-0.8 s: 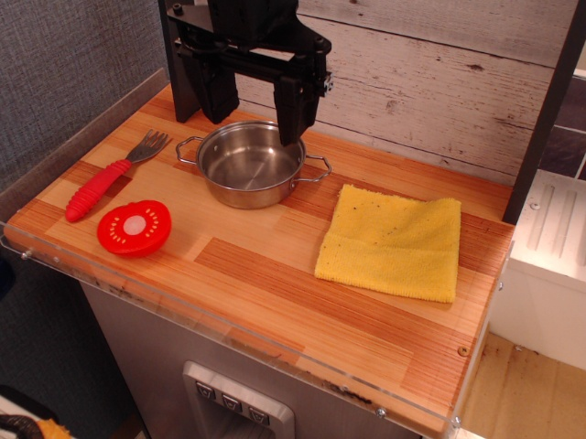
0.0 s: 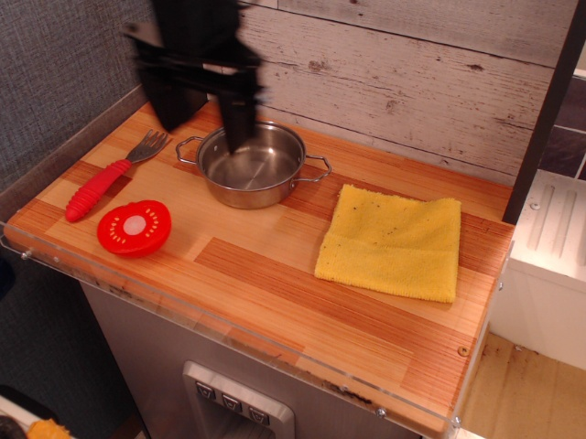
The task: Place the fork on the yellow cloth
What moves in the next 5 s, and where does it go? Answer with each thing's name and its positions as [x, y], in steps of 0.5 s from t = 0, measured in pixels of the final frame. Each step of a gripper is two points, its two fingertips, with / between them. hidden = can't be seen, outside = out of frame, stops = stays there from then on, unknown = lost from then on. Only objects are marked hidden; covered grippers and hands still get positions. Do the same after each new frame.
red-handled fork: [114, 175] [114, 175] [114, 175] [114, 175] [101, 174] [108, 174] [184, 167] [259, 160] [348, 194] [394, 217] [388, 241]
black robot gripper: [171, 129]/[234, 151] [60, 155]/[116, 175] [41, 164]/[95, 181] [51, 174]/[104, 189] [69, 188]/[103, 198] [84, 189]/[112, 199] [160, 181]/[192, 192] [237, 173]/[272, 185] [323, 207]/[359, 223] [364, 229]/[400, 246] [361, 241]/[407, 258]

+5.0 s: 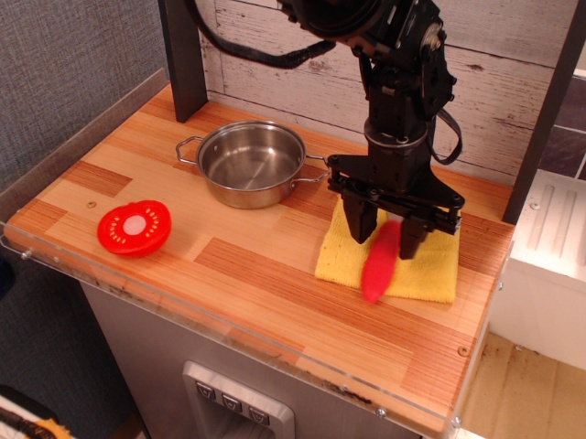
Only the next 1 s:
black robot gripper: [361, 241]/[407, 258] [310, 208]/[376, 229] [215, 186]/[271, 214]

